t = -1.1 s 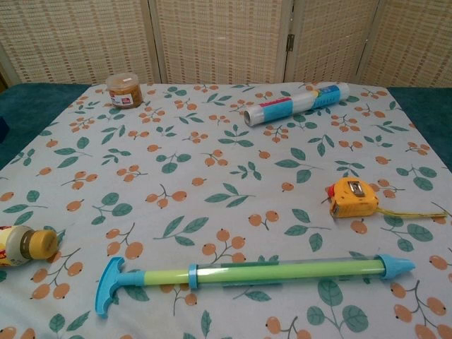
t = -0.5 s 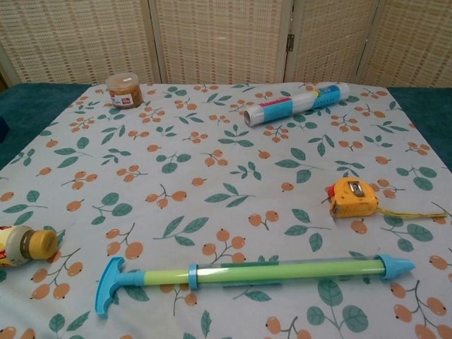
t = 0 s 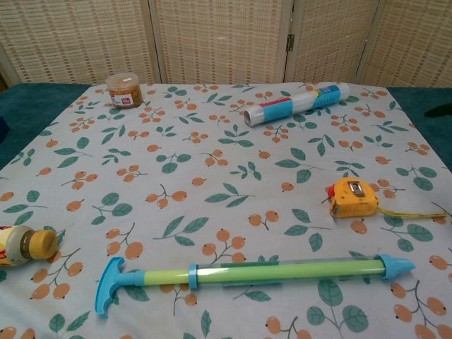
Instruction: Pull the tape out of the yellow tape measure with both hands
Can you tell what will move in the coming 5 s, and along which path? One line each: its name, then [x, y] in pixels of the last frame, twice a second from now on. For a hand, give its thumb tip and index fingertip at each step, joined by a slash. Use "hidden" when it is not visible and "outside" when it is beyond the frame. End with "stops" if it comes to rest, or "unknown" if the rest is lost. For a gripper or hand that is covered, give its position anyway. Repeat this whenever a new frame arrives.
yellow tape measure: [353, 198] [353, 198] [353, 198] [349, 196] [315, 175] [231, 126] [186, 118] [181, 119] [180, 127] [181, 130] [184, 128]
left robot hand: outside outside outside outside outside [76, 100]/[89, 1] [143, 101]/[157, 0] [172, 120]/[184, 25] [177, 121]/[189, 28] [173, 117]/[184, 25] [160, 110]/[173, 33]
right robot hand: [451, 169]/[425, 114] [393, 211]/[344, 156] [374, 218]/[328, 170] [364, 216]/[325, 178] [323, 196]/[296, 157] [232, 149]/[221, 100] [184, 143]/[181, 92] [177, 144]/[176, 93] [176, 151]/[174, 100] [178, 153]/[177, 104] [183, 151]/[182, 103]

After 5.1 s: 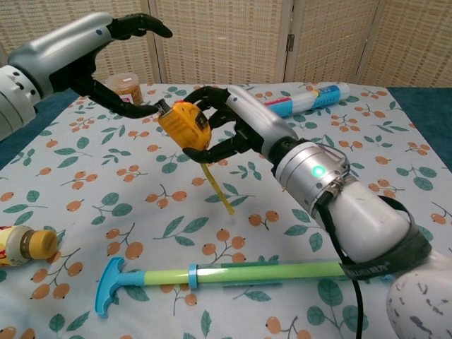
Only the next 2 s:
yellow tape measure: [185, 127] [186, 124] [193, 126] [215, 126] [269, 128]
left robot hand: [157, 109]/[170, 35] [147, 75]/[167, 62] [148, 78]/[157, 77] [110, 64]/[118, 64] [34, 47]/[41, 45]
right robot hand: [184, 150]/[183, 102] [184, 147]/[184, 100] [191, 148]/[191, 103] [221, 151]/[216, 107] [291, 156]/[279, 113]

